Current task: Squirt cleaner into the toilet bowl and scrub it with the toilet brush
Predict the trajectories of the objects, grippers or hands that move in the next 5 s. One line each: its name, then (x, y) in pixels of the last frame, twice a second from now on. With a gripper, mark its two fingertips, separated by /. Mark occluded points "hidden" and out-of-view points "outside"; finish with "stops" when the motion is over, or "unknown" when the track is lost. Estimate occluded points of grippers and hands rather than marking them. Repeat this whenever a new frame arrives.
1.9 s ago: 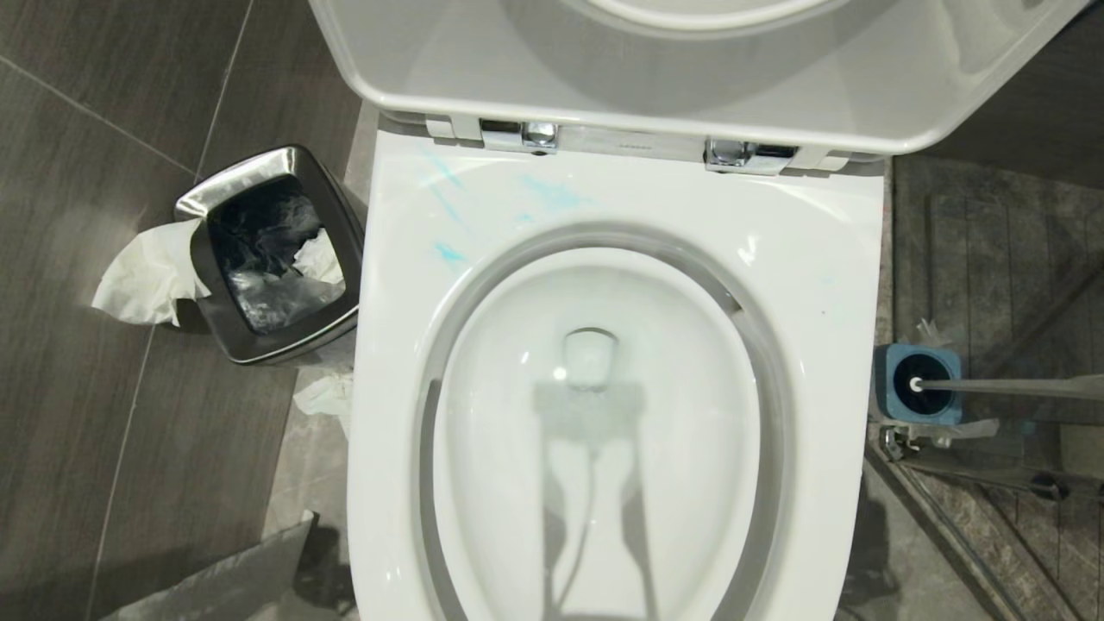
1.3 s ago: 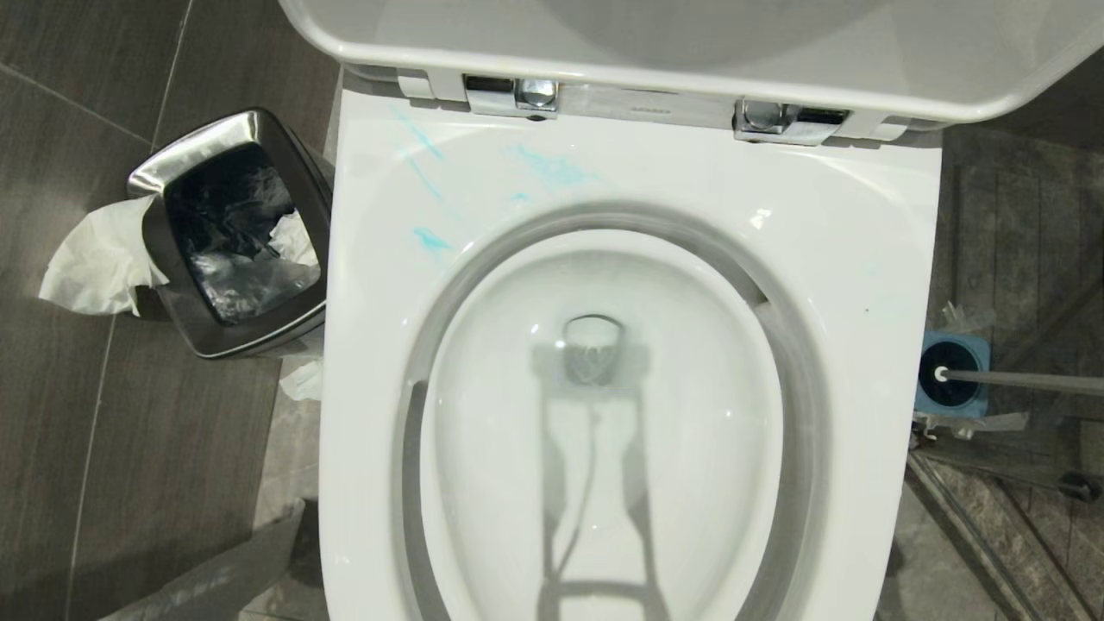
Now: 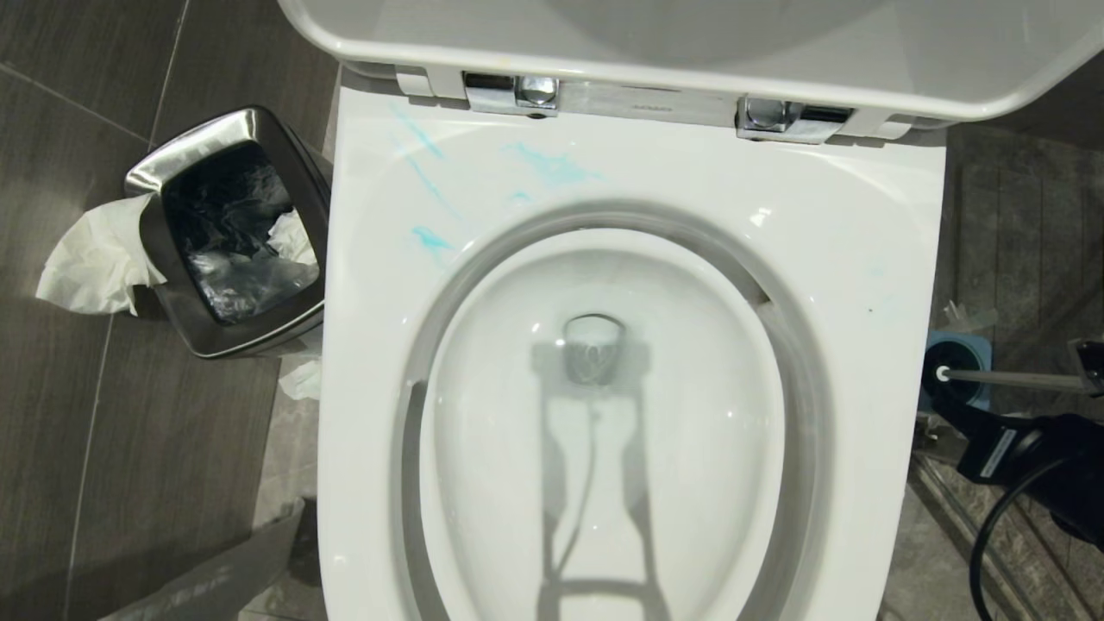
black robot gripper: (918, 379)/(959, 348) (901, 379)/(953, 347) (893, 379)/(952, 346) (885, 375)/(951, 341) (863, 354)/(933, 322) (833, 331)/(902, 303) (818, 307)/(887, 284) (811, 285)/(880, 264) (805, 271)/(874, 250) (799, 261)/(868, 240) (796, 253)/(865, 232)

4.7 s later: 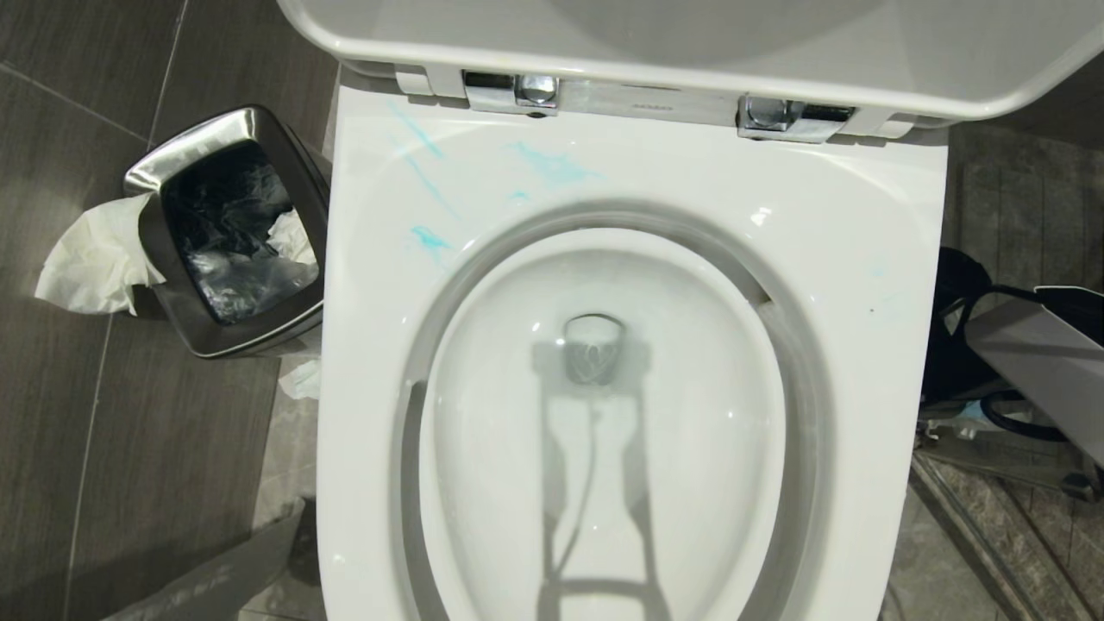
white cleaner bottle with orange cap: hidden hidden hidden hidden hidden hidden (890, 204) (919, 162) (962, 107) (1028, 60) (1092, 98)
black robot gripper: (797, 257)/(866, 236) (795, 251)/(864, 230) (795, 244)/(861, 225) (801, 240)/(850, 224) (805, 238)/(844, 224) (810, 231)/(848, 217) (851, 207)/(893, 196) (893, 157)/(937, 149) (937, 98)/(983, 92) (1008, 38)/(1060, 35) (1087, 63)/(1102, 68)

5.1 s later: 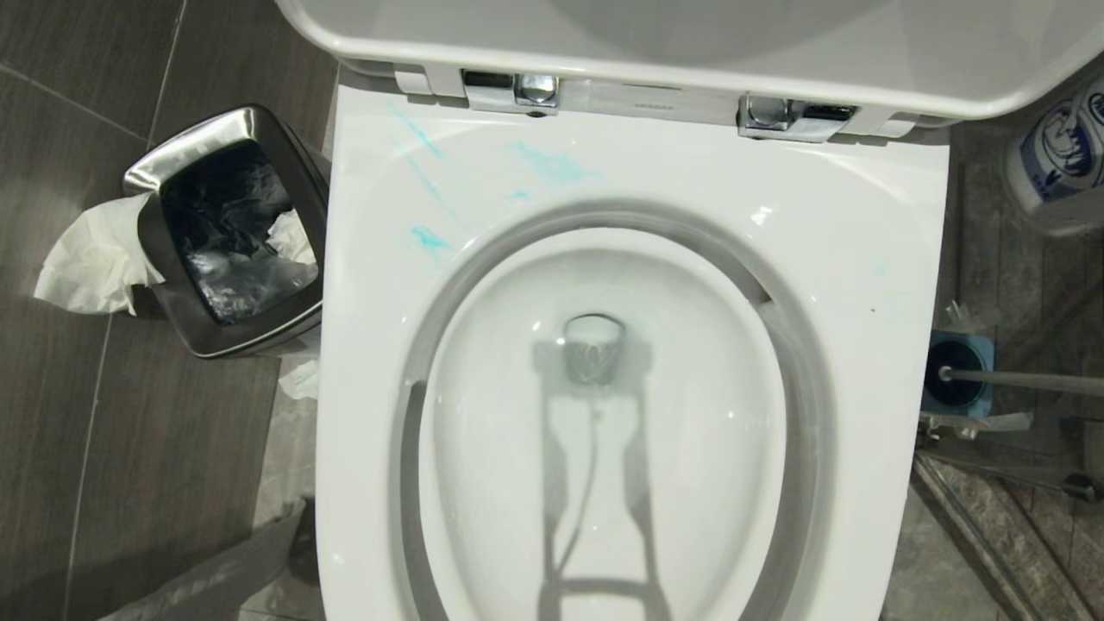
white cleaner bottle with orange cap: (1102, 110) hidden hidden hidden hidden hidden hidden (1102, 238) (1056, 226) (974, 188) (920, 168)
black robot gripper: (1102, 72)/(1102, 79) outside outside outside outside outside outside outside (995, 193)/(1068, 185) (920, 177)/(997, 167) (858, 169)/(939, 156)

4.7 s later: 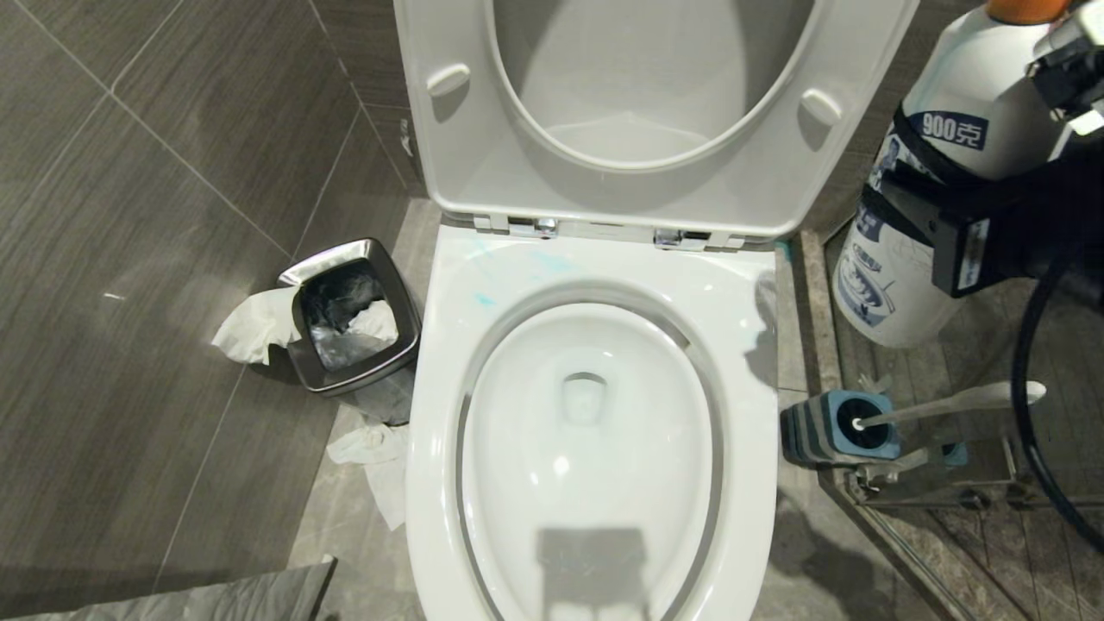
white cleaner bottle with orange cap: (944, 173) (913, 170) (892, 177) (850, 182) (797, 204) (773, 212) (780, 212) (777, 211) (774, 210) (771, 207) (778, 176)
black robot gripper: (885, 169)/(964, 159) (853, 172)/(932, 160) (835, 182)/(912, 169) (795, 196)/(869, 170) (754, 229)/(816, 178) (743, 254)/(786, 179) (759, 259)/(776, 176) (764, 257)/(767, 177) (768, 255)/(757, 177) (774, 252)/(748, 176) (785, 223)/(745, 154)

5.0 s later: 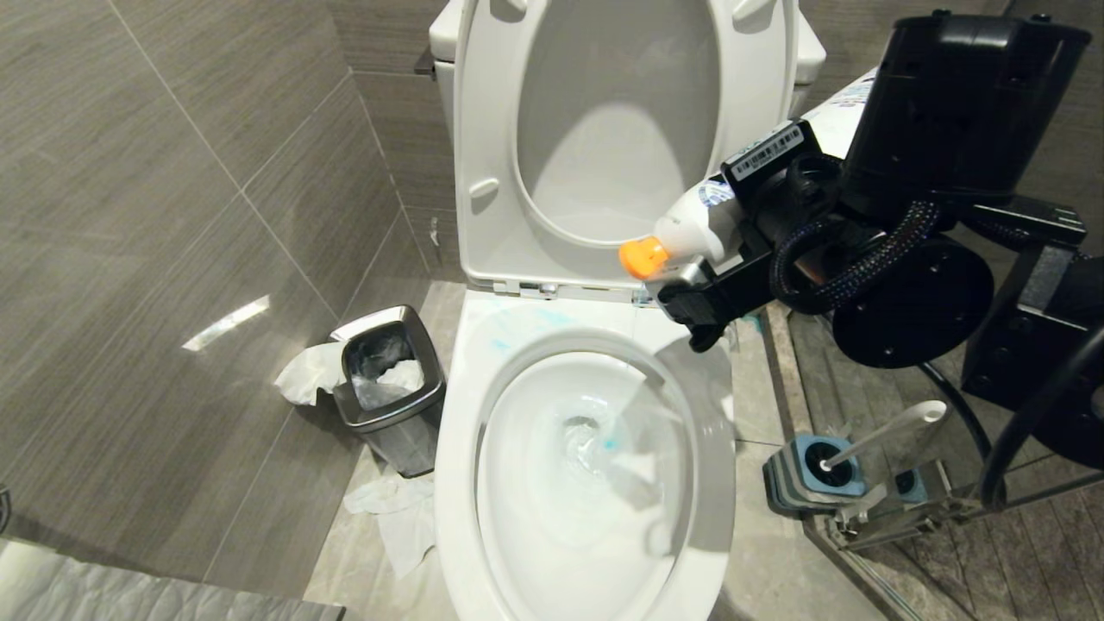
white cleaner bottle with orange cap: (778, 176) (752, 178) (723, 193) (718, 213) (771, 149) (827, 97) (890, 105) (945, 133) (994, 166) (1004, 191) (970, 208)
black robot gripper: (785, 223)/(745, 154) (761, 223)/(721, 152) (721, 240)/(711, 162) (685, 246)/(730, 178) (722, 174)/(788, 128) (777, 105)/(853, 81) (834, 101)/(910, 82) (886, 127)/(960, 108) (934, 163)/(1007, 143) (945, 191)/(1016, 171) (915, 210)/(981, 189)

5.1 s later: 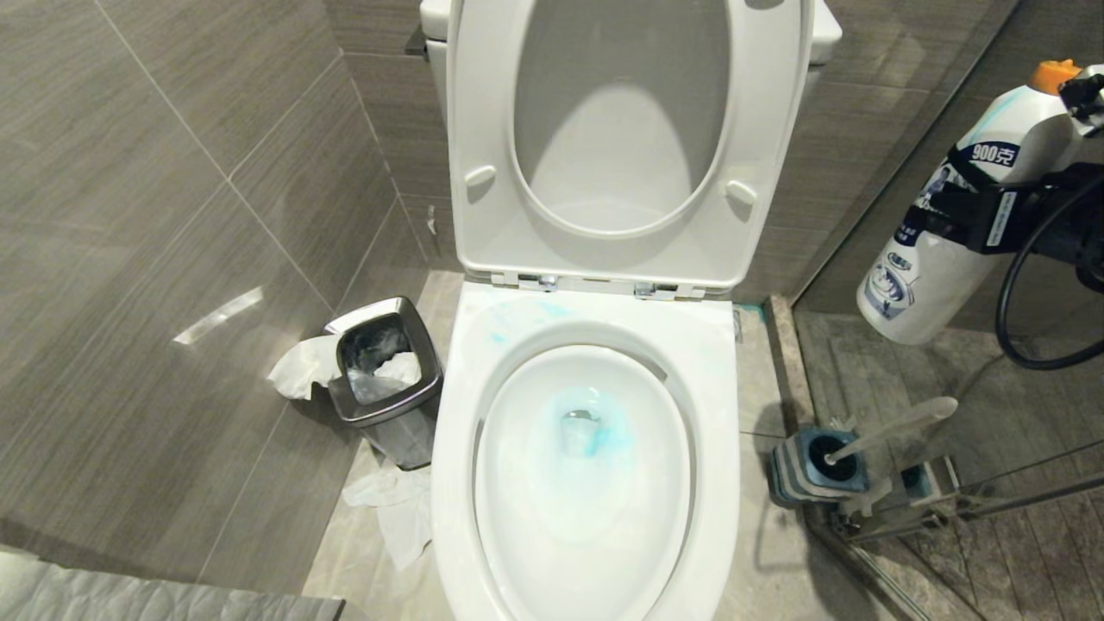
white cleaner bottle with orange cap: (966, 210) (941, 204) (922, 187) (892, 193) (873, 185) hidden hidden hidden hidden hidden hidden
black robot gripper: (911, 212)/(976, 191) (893, 207)/(953, 189) (878, 192)/(934, 177) (851, 195)/(903, 181) (837, 193)/(885, 179) (832, 196)/(880, 183) (831, 203)/(877, 189) (829, 205)/(873, 191) (823, 209)/(868, 195) (817, 215)/(862, 201) (809, 224)/(854, 210)

